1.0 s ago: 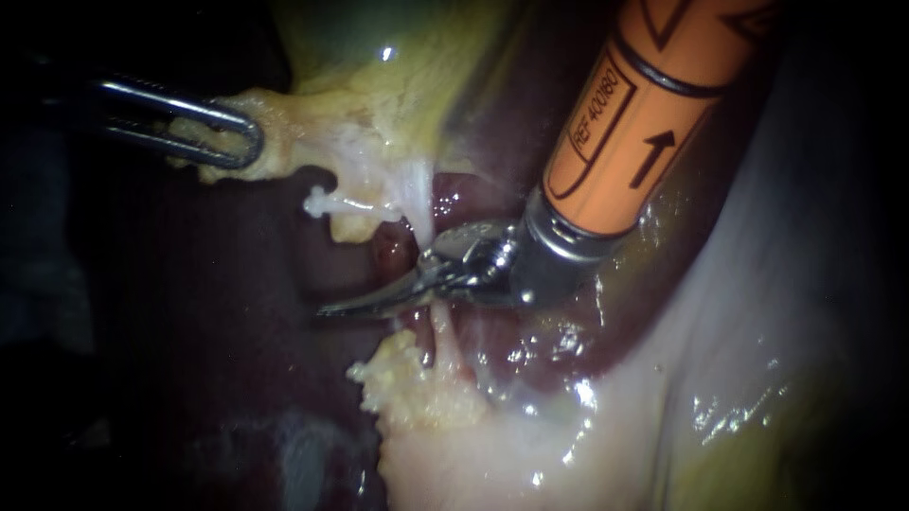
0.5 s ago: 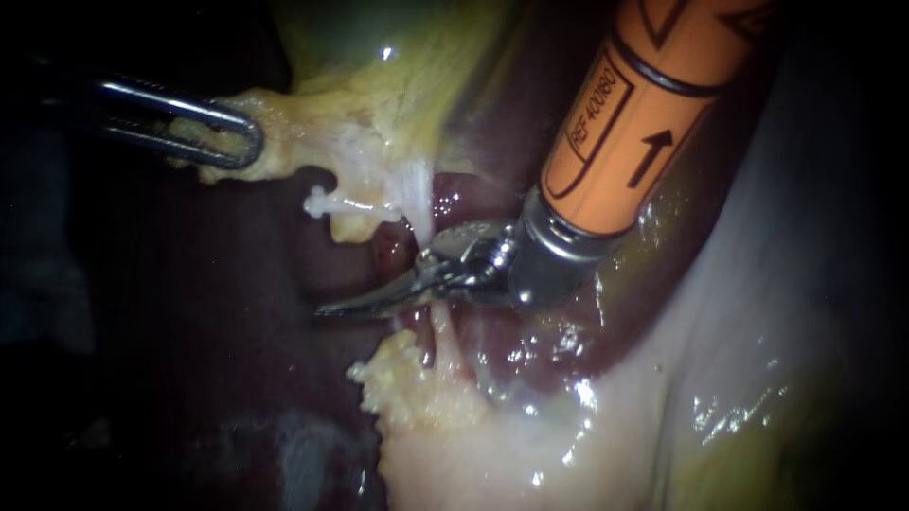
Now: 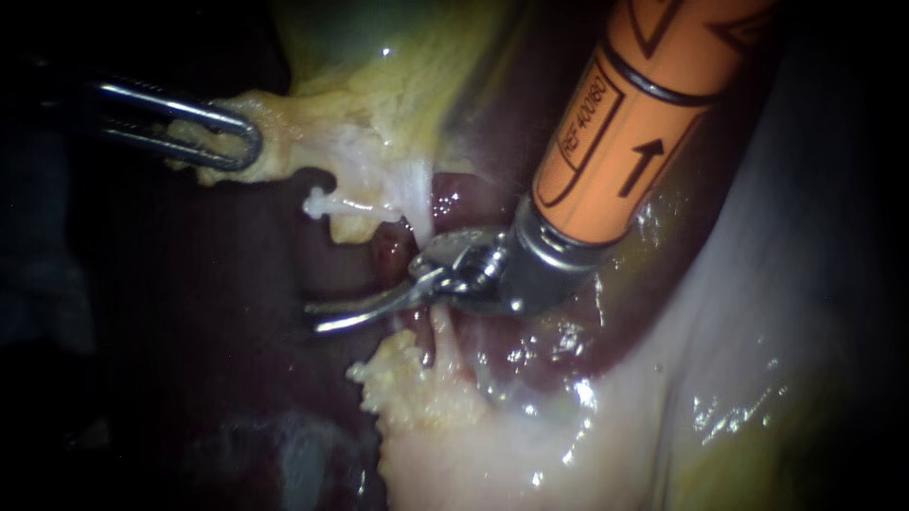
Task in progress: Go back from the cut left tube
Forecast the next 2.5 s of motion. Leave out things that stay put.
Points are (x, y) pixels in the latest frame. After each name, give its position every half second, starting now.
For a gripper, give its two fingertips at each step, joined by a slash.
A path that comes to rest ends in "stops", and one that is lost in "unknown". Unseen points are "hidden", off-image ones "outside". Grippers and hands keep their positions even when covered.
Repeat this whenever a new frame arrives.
left gripper: (260, 139)/(253, 153) (260, 141)/(253, 155) (251, 144)/(244, 158) (247, 145)/(239, 159) (259, 147)/(251, 162) (295, 156)/(286, 172)
right gripper: (304, 308)/(315, 329) (293, 308)/(314, 355) (373, 292)/(385, 369) (490, 273)/(501, 364) (546, 257)/(558, 351) (543, 255)/(555, 351)

